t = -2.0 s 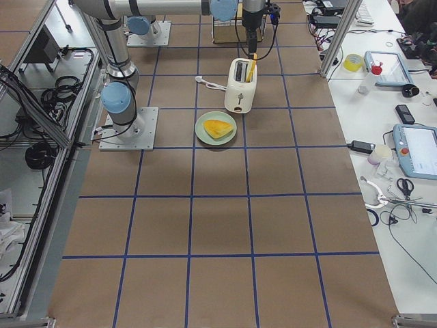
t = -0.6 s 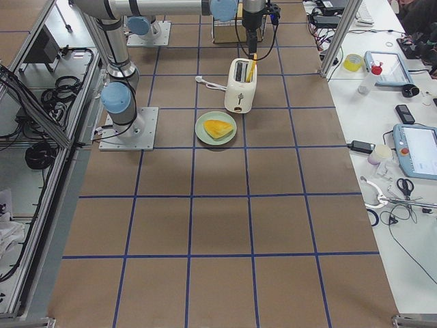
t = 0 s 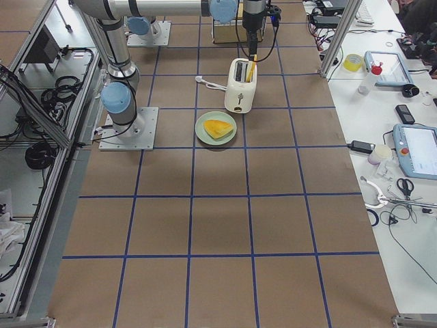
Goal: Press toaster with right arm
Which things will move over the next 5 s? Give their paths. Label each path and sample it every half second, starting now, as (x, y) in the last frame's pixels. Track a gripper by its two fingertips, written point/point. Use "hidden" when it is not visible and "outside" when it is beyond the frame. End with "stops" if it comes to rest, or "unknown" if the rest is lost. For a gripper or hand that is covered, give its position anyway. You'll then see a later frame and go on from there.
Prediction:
black robot gripper: (252, 55)/(253, 55) (252, 55)/(253, 55) (252, 55)/(253, 55) (254, 61)/(256, 60) (257, 69)/(259, 68) (260, 76)/(262, 75) (261, 80)/(263, 79) (259, 85)/(262, 85) (257, 92)/(259, 92) (254, 99)/(257, 98) (250, 100)/(253, 100)

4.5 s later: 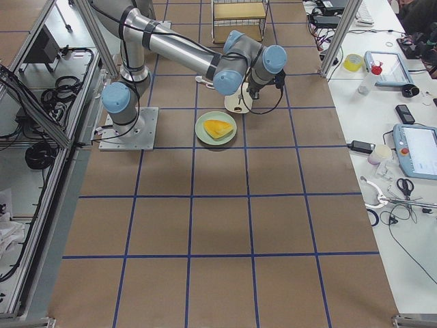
black robot gripper: (254, 99)/(257, 98) (250, 100)/(253, 99) (247, 101)/(250, 101) (245, 102)/(248, 101) (244, 102)/(247, 101) (243, 102)/(245, 101) (241, 102)/(243, 101) (240, 105)/(243, 104) (242, 106)/(245, 106) (247, 105)/(249, 105) (250, 97)/(252, 97)

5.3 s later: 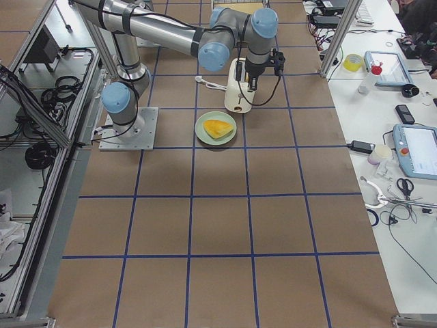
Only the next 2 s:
black robot gripper: (251, 91)/(254, 90) (256, 87)/(258, 85) (255, 72)/(256, 70) (253, 58)/(255, 57) (253, 55)/(255, 53)

